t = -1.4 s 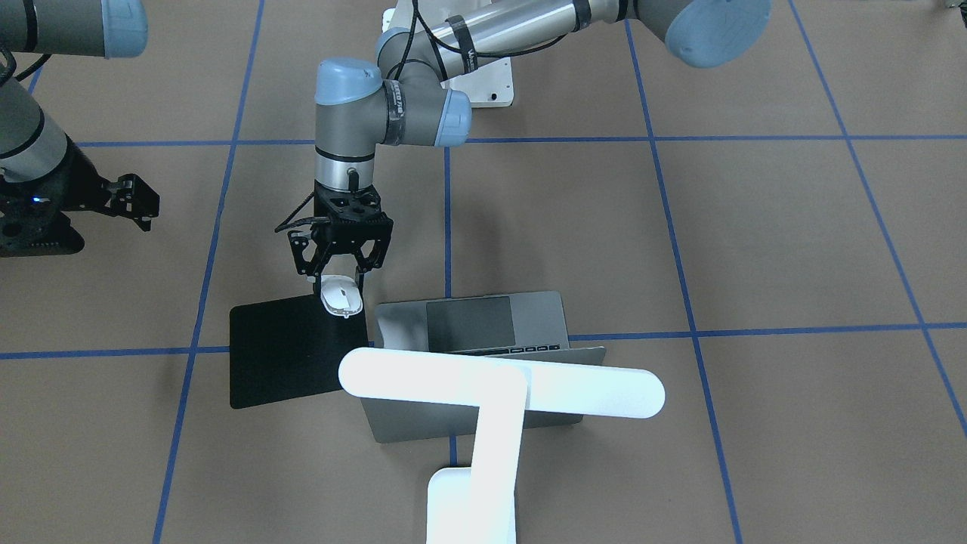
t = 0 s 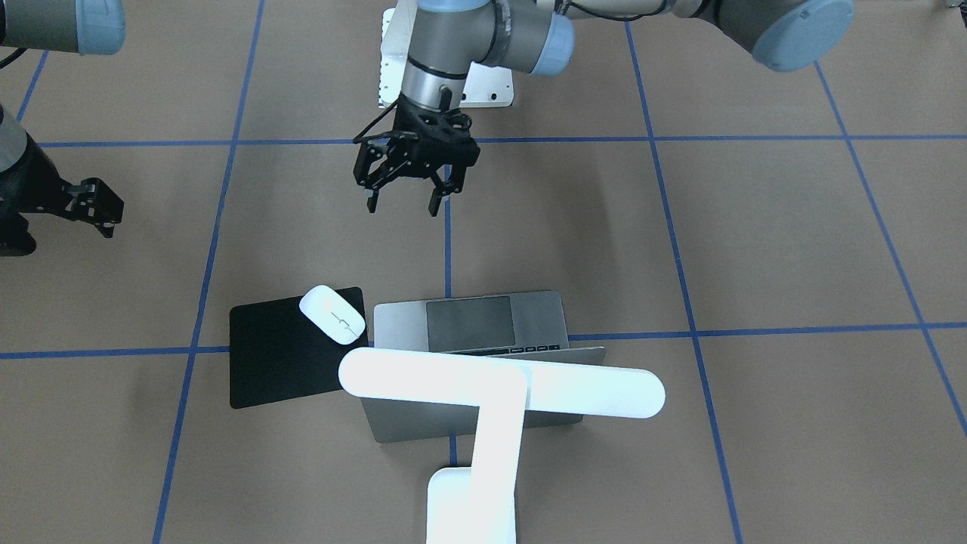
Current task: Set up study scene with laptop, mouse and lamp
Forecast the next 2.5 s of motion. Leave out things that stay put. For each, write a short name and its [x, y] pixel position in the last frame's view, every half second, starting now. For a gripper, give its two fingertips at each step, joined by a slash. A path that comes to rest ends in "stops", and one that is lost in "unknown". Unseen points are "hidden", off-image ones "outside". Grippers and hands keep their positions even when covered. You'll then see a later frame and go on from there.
robot's left gripper: [432, 213]/[376, 210] [538, 204]/[480, 201] [706, 243]/[645, 240] [862, 275]/[795, 272] outside/[931, 286] outside
robot's right gripper: [110, 229]/[31, 229] [46, 250]/outside outside outside outside outside

